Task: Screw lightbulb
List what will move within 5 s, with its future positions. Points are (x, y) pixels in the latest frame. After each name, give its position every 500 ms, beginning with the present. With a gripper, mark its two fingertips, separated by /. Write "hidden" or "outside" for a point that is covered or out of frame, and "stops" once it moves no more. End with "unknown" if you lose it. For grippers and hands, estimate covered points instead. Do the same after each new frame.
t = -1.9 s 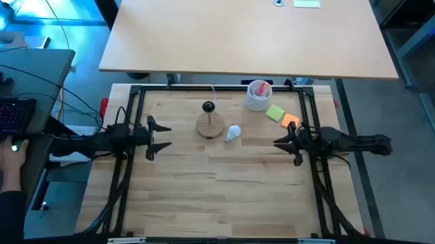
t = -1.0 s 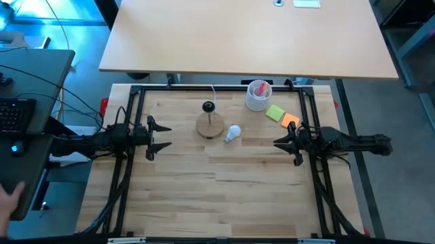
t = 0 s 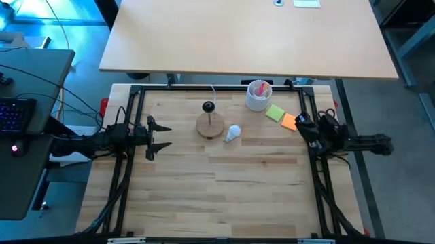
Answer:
white lightbulb: (233, 133) (233, 133) (233, 133) (233, 137) (232, 142) (232, 146) (232, 146) (230, 143) (230, 133) (229, 135) (231, 137)
robot's right gripper: (295, 126)/(294, 124) (267, 120)/(267, 118) (244, 126)/(245, 118) (232, 129)/(231, 120) (234, 144)/(233, 135) (231, 155)/(228, 143) (232, 156)/(230, 145) (230, 150)/(229, 141) (232, 135)/(235, 123) (229, 140)/(235, 127) (231, 142)/(234, 129)

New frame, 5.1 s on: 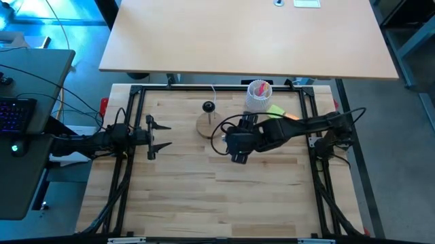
white lightbulb: (232, 138) (235, 142) hidden hidden hidden hidden hidden hidden (230, 146) (227, 155) (224, 151)
lamp with round wooden base and black socket: (210, 121) (210, 121) (210, 121) (210, 121) (210, 121) (210, 121) (210, 121) (210, 121) (207, 119) (202, 118) (200, 118)
robot's left gripper: (171, 129)/(172, 142) (170, 127)/(169, 139) (171, 128)/(170, 138) (174, 116)/(179, 125) (189, 117)/(192, 127) (204, 111)/(207, 122) (215, 113)/(217, 120) (213, 114)/(214, 119) (212, 118)/(213, 119) (208, 119)/(208, 120) (207, 123)/(207, 125)
robot's right gripper: (232, 143)/(235, 130) (235, 147)/(239, 134) (235, 148)/(239, 135) (235, 148)/(239, 135) (235, 149)/(238, 136) (232, 149)/(235, 136) (232, 150)/(235, 137) (232, 150)/(235, 137) (230, 151)/(233, 137) (226, 161)/(230, 148) (221, 151)/(226, 139)

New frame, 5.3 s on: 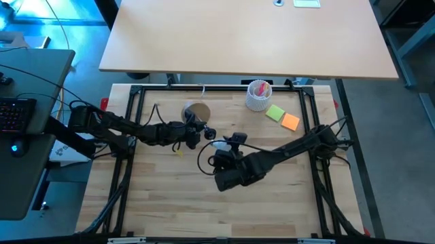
white lightbulb: (222, 146) (220, 139) (219, 136) (219, 134) (219, 135) (220, 135) (223, 134) (229, 133) (231, 138) (230, 139) (231, 147)
lamp with round wooden base and black socket: (199, 119) (197, 120) (193, 122) (190, 123) (188, 123) (188, 123) (192, 125) (199, 127) (208, 132) stops
robot's left gripper: (207, 124)/(207, 125) (206, 124)/(206, 125) (204, 125)/(204, 126) (201, 125)/(201, 126) (199, 124)/(199, 125) (200, 125)/(200, 126) (205, 128)/(205, 131) (211, 127)/(211, 129) (214, 130)/(214, 132) (213, 127)/(214, 131) (195, 130)/(196, 139)
robot's right gripper: (219, 148)/(224, 137) (221, 140)/(225, 130) (222, 137)/(224, 126) (220, 137)/(225, 127) (218, 142)/(227, 133) (219, 142)/(226, 132) (225, 142)/(231, 131) (230, 137)/(237, 126) (228, 142)/(236, 130) (228, 144)/(236, 132) (231, 150)/(237, 137)

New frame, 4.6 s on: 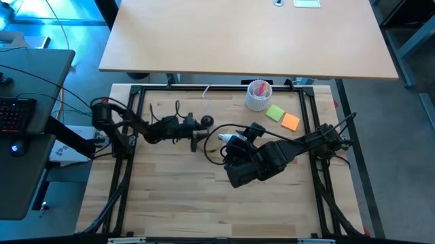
white lightbulb: (230, 140) (231, 148) (218, 156) (209, 161) (207, 161) (207, 159) (207, 158) (208, 159) (210, 161) (212, 161) (215, 161)
robot's left gripper: (210, 129)/(211, 135) (195, 135)/(195, 144) (194, 157)/(192, 167) (198, 155)/(197, 164) (200, 155)/(198, 165) (199, 158)/(198, 163) (195, 147)/(193, 157) (198, 155)/(195, 167) (208, 158)/(205, 170) (208, 160)/(206, 168) (203, 159)/(199, 170)
robot's right gripper: (228, 144)/(236, 132) (230, 155)/(234, 143) (207, 167)/(210, 154) (207, 166)/(210, 153) (205, 166)/(209, 153) (203, 166)/(206, 153) (205, 163)/(208, 150) (208, 165)/(212, 151) (208, 165)/(212, 151) (209, 164)/(213, 150) (213, 164)/(217, 150)

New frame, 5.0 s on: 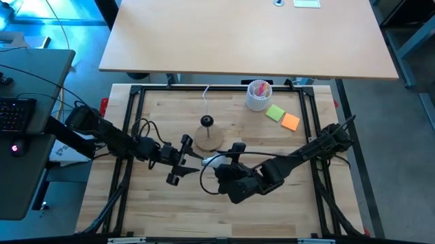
robot's left gripper: (203, 159)/(199, 170) (205, 154)/(203, 166) (208, 155)/(207, 165) (207, 157)/(206, 163) (205, 154)/(204, 159) (206, 154)/(204, 159) (208, 153)/(206, 158) (207, 155)/(206, 160) (208, 153)/(206, 158) (208, 151)/(207, 156) (208, 149)/(207, 154)
robot's right gripper: (213, 164)/(217, 150) (212, 162)/(216, 149) (212, 162)/(216, 149) (211, 164)/(215, 150) (214, 169)/(218, 155) (208, 164)/(212, 150) (209, 167)/(213, 151) (238, 186)/(249, 171) (228, 168)/(237, 154) (228, 173)/(231, 156) (229, 176)/(228, 158)

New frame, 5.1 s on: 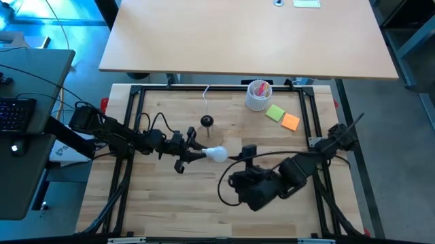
white lightbulb: (216, 154) (213, 159) (208, 166) (207, 167) (208, 167) (208, 166) (209, 165) (215, 157) (223, 148) (230, 136) (232, 126)
robot's left gripper: (208, 150)/(207, 155) (208, 151)/(206, 156) (201, 162)/(197, 166) (202, 160)/(198, 164) (202, 160)/(199, 164) (203, 159)/(200, 164) (203, 159)/(200, 163) (203, 160)/(199, 165) (204, 156)/(198, 162) (200, 140)/(199, 148) (205, 123)/(206, 131)
robot's right gripper: (230, 175)/(230, 157) (247, 164)/(255, 149) (224, 174)/(229, 156) (219, 179)/(222, 161) (214, 177)/(219, 161) (213, 178)/(215, 162) (209, 170)/(213, 156) (208, 170)/(211, 159) (219, 162)/(225, 149) (228, 141)/(233, 129) (228, 128)/(234, 117)

